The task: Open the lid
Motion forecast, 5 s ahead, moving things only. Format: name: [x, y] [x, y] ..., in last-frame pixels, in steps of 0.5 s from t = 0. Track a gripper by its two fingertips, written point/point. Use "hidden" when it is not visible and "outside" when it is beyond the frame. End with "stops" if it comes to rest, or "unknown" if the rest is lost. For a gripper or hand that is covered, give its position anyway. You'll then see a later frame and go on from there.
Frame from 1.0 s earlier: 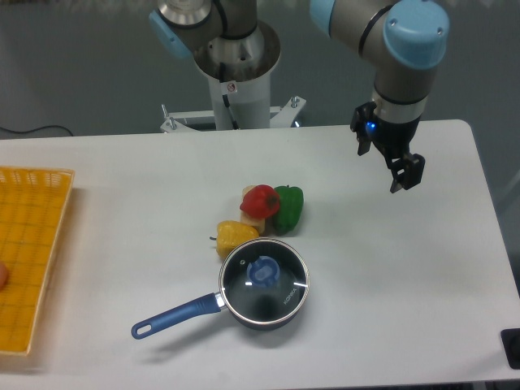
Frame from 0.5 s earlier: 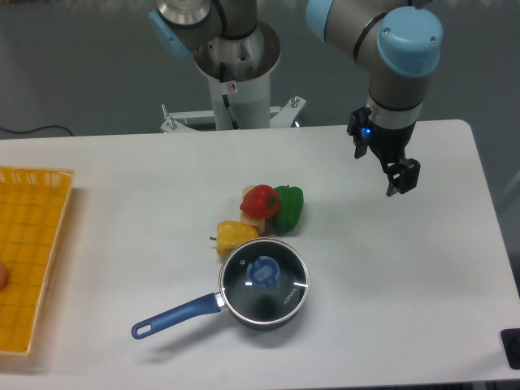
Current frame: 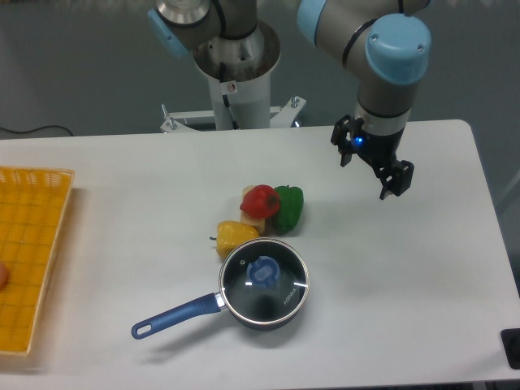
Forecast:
gripper: [384, 195]/[347, 165] [375, 205]/[335, 180] [371, 208]/[330, 183] [355, 215]/[311, 195] [340, 230]/[291, 219] [300, 254]/[251, 246] [292, 260]/[248, 241] [287, 260]/[250, 234] [259, 272]/[236, 236] [267, 275]/[246, 238] [270, 283]/[245, 247]

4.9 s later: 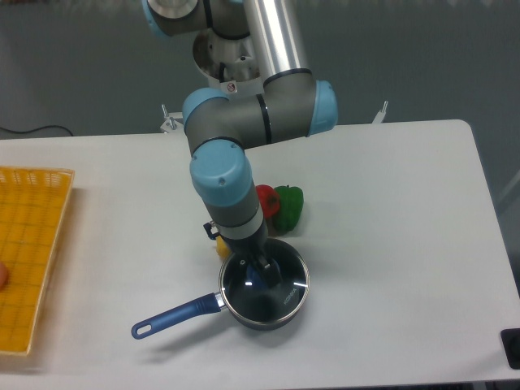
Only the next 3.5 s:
glass lid with blue knob: [264, 281] [264, 281] [264, 281] [264, 281] [264, 281] [262, 279] [262, 275] [264, 270]
gripper: [269, 282]/[244, 247] [279, 283]/[252, 249] [281, 287]/[251, 255] [281, 288]/[251, 256] [277, 284]/[254, 261] [275, 282]/[255, 263] [275, 275]/[254, 256] [282, 265]/[261, 246]

